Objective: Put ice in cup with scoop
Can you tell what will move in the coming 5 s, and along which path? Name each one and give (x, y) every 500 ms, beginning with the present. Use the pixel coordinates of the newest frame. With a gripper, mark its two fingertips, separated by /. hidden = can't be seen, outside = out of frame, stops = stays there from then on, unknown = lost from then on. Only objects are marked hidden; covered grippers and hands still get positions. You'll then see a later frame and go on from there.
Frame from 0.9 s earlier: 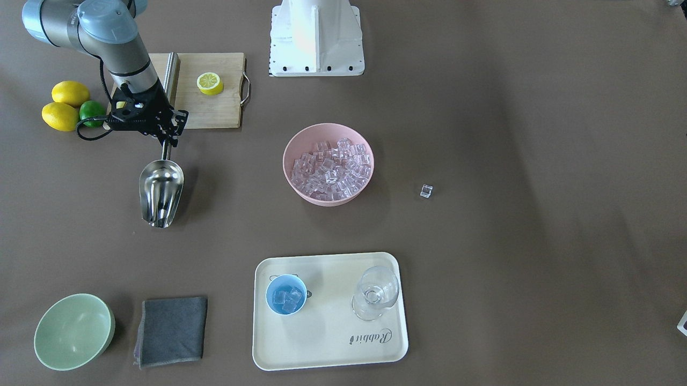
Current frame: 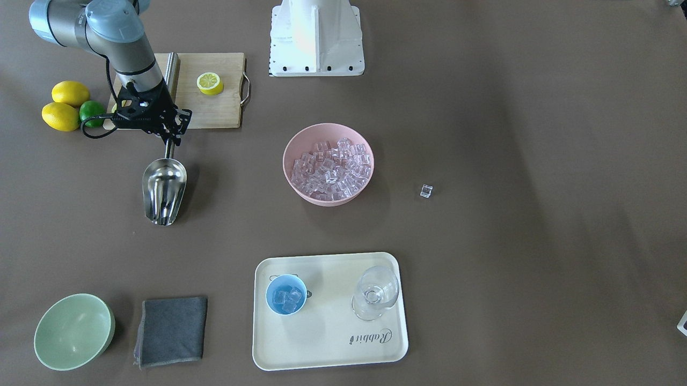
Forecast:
robot's left gripper: outside/(686, 134) outside/(686, 134) outside/(686, 134) outside outside outside outside outside outside stops
robot's right gripper: (178, 145)/(170, 144) (182, 145)/(170, 145) (195, 138)/(162, 139) (194, 138)/(158, 139) (175, 141)/(136, 142) (121, 149)/(79, 149) (11, 153)/outside outside outside outside outside

